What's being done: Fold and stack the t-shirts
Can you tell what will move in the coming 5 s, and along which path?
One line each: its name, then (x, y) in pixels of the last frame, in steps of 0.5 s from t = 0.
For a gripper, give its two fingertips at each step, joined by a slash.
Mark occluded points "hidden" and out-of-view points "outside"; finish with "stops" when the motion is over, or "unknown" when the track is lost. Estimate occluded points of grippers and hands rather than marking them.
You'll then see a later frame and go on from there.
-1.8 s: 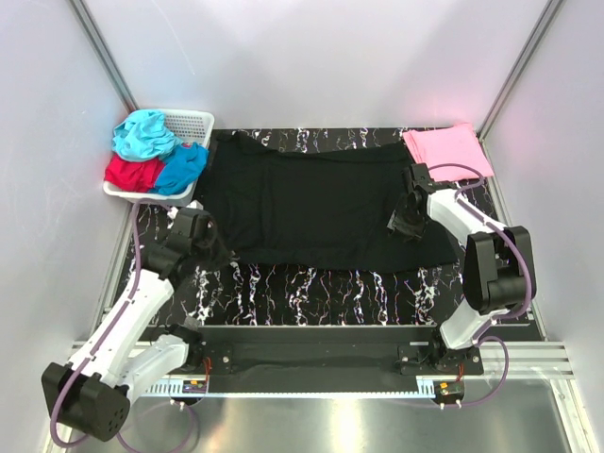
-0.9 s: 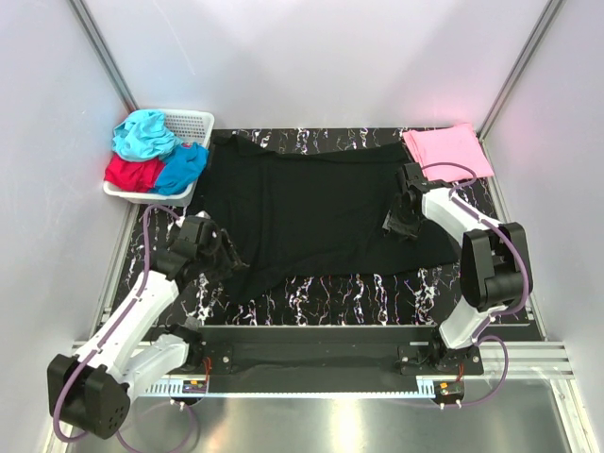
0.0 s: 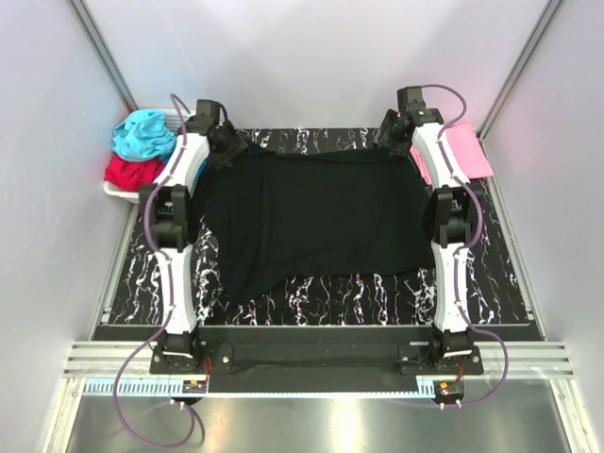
left gripper: (227, 167)/(247, 148) (227, 154)/(244, 137) (233, 154)/(249, 139) (244, 158)/(259, 145) stops
right gripper: (375, 143)/(398, 157) (379, 148)/(401, 163) (377, 153)/(398, 168) (372, 155)/(392, 170) (371, 156)/(391, 170) (369, 157)/(390, 170) (368, 158)/(389, 170) (373, 159)/(393, 172) (377, 159)/(397, 174) (383, 153)/(401, 168) (391, 149)/(408, 163)

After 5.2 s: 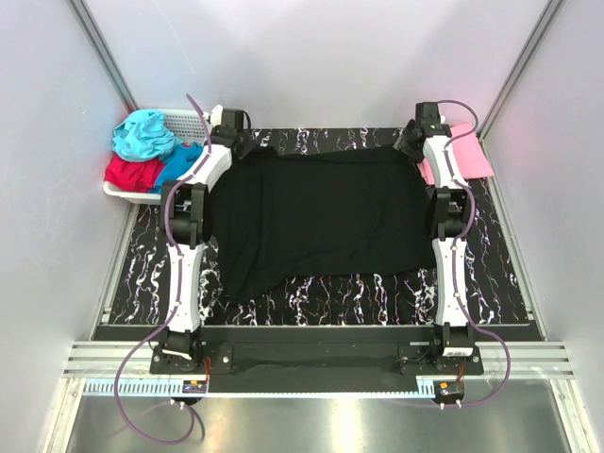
black t-shirt: (316, 211) (316, 211) (316, 211) (318, 210) (319, 216) (320, 222) (321, 226) (322, 231) (323, 234) stops
left gripper: (246, 154)/(253, 148) (246, 152)/(253, 147) (240, 137)/(246, 132) (237, 138)/(243, 133) (234, 150)/(240, 146) (230, 162)/(236, 157) (224, 175)/(230, 170) (217, 188)/(223, 184) (222, 211)/(239, 200) (224, 230)/(249, 216) (224, 220)/(250, 205)
right gripper: (394, 147)/(411, 160) (396, 150)/(410, 160) (398, 152)/(407, 159) (406, 142)/(413, 147) (410, 150)/(417, 154) (414, 157)/(420, 161) (418, 165)/(424, 169) (421, 176)/(427, 179) (420, 188)/(427, 194) (413, 198)/(428, 207) (408, 182)/(425, 190)

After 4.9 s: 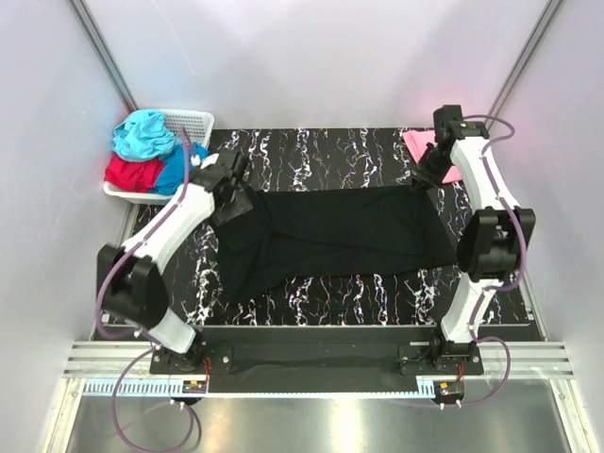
black t-shirt: (324, 236) (324, 236) (324, 236) (324, 236) (324, 231) (325, 224) (328, 212) stops
left gripper: (225, 224)/(251, 209) (223, 198)/(244, 182) (231, 200)/(251, 186) (231, 198)/(250, 186) (232, 194)/(250, 182) (228, 183)/(245, 172) (233, 169)/(251, 155) (224, 159)/(239, 146) (227, 179)/(245, 168) (230, 189)/(249, 177) (231, 187)/(251, 176)
right gripper: (411, 182)/(427, 190) (396, 183)/(413, 192) (386, 181)/(403, 188) (382, 187)/(399, 192) (380, 186)/(397, 190) (383, 180)/(400, 184) (380, 165)/(397, 170) (392, 136)/(409, 145) (407, 176)/(427, 184) (411, 187)/(432, 195) (412, 176)/(433, 183)

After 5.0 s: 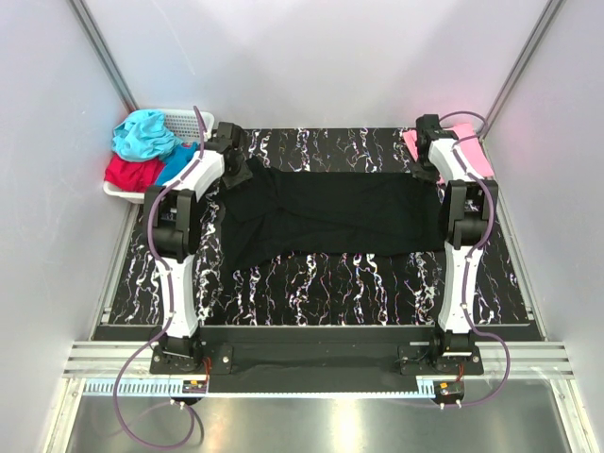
black t-shirt: (328, 212) (328, 212) (328, 212) (328, 212) (328, 212) (328, 212) (328, 212) (329, 210) (331, 207) (334, 201) (334, 200)
right gripper: (412, 176)/(433, 182) (418, 185)/(437, 191) (418, 183)/(437, 189) (417, 164)/(435, 169) (409, 189)/(433, 195) (410, 189)/(434, 195) (412, 186)/(434, 191) (415, 177)/(431, 181) (417, 161)/(428, 165) (417, 143)/(425, 146) (407, 142)/(423, 149)

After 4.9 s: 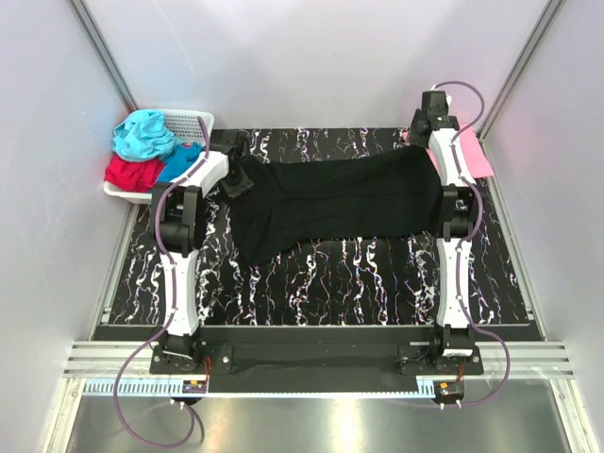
black t-shirt: (334, 200) (334, 200) (334, 200) (334, 200) (334, 200) (334, 200) (338, 198) (340, 196) (340, 191) stops
left gripper: (234, 197)/(252, 186) (232, 200)/(250, 189) (222, 202)/(239, 190) (216, 240)/(237, 227) (227, 264)/(250, 251) (238, 264)/(252, 255) (243, 241)/(251, 236) (247, 221)/(253, 216) (241, 187)/(248, 181) (248, 151)/(255, 146) (246, 181)/(264, 168)
right gripper: (408, 142)/(424, 148) (403, 146)/(421, 154) (414, 139)/(435, 149) (414, 193)/(442, 206) (412, 208)/(441, 222) (412, 210)/(441, 223) (411, 210)/(438, 223) (397, 210)/(425, 222) (373, 208)/(403, 216) (357, 202)/(388, 207) (351, 196)/(383, 200)

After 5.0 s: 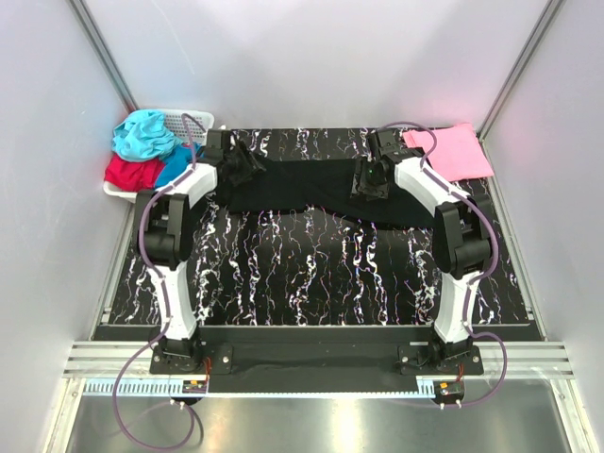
left gripper: (246, 183)/(264, 170) (221, 192)/(237, 180) (222, 198)/(238, 186) (223, 204)/(239, 191) (225, 209)/(240, 196) (225, 210)/(240, 196) (222, 210)/(236, 197) (224, 209)/(238, 196) (226, 200)/(240, 189) (224, 208)/(239, 198) (220, 227)/(236, 219)
right gripper: (351, 195)/(382, 199) (351, 195)/(382, 199) (352, 194)/(383, 198) (354, 193)/(384, 197) (355, 192)/(385, 195) (355, 192)/(385, 195) (356, 191)/(386, 194) (357, 191)/(387, 194) (359, 189)/(389, 194) (368, 188)/(399, 198) (377, 190)/(409, 203)

